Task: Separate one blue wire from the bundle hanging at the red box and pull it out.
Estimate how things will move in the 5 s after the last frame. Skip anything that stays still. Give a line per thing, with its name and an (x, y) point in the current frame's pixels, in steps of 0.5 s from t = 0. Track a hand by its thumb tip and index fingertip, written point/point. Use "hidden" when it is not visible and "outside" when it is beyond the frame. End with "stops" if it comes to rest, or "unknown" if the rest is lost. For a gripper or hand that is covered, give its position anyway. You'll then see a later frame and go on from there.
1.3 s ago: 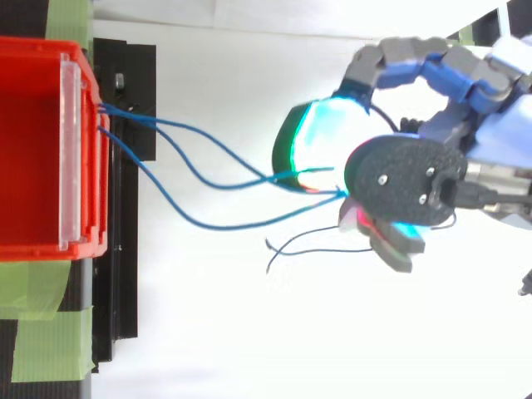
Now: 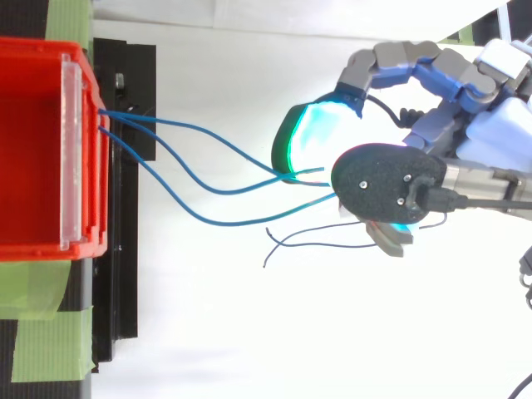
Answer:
blue wire: (283, 177) (283, 172) (280, 183) (277, 193) (274, 196) (271, 195) (271, 189) (270, 189) (268, 195) stops
blue wire: (270, 219) (270, 219) (268, 225) (266, 230) (260, 231) (243, 233) (193, 234) (166, 231) (165, 228) (178, 237) (173, 236)
blue wire: (277, 175) (278, 177) (275, 184) (272, 190) (267, 190) (259, 182) (232, 181) (212, 181) (208, 180) stops
robot hand: (333, 180)/(311, 175) (339, 174)/(310, 175) (333, 186)/(305, 184) (326, 198)/(302, 192) (323, 203)/(300, 194) (325, 202)/(302, 192) (326, 192)/(303, 183) (323, 190)/(302, 180) (317, 196)/(299, 183) stops

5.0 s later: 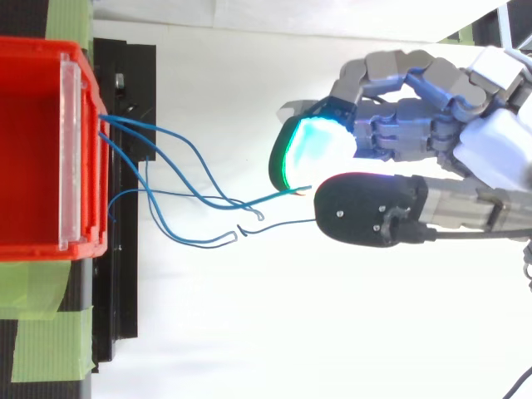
blue wire: (268, 198) (263, 255) (261, 303) (263, 318) (247, 340) (237, 346) stops
blue wire: (173, 236) (160, 246) (152, 252) (157, 245) stops
blue wire: (208, 180) (207, 204) (207, 225) (207, 232) (202, 230) stops
robot hand: (317, 200)/(299, 186) (319, 271)/(304, 250) (322, 330)/(309, 304) (329, 348)/(314, 323) (323, 377)/(300, 350) (319, 389)/(294, 364) stops

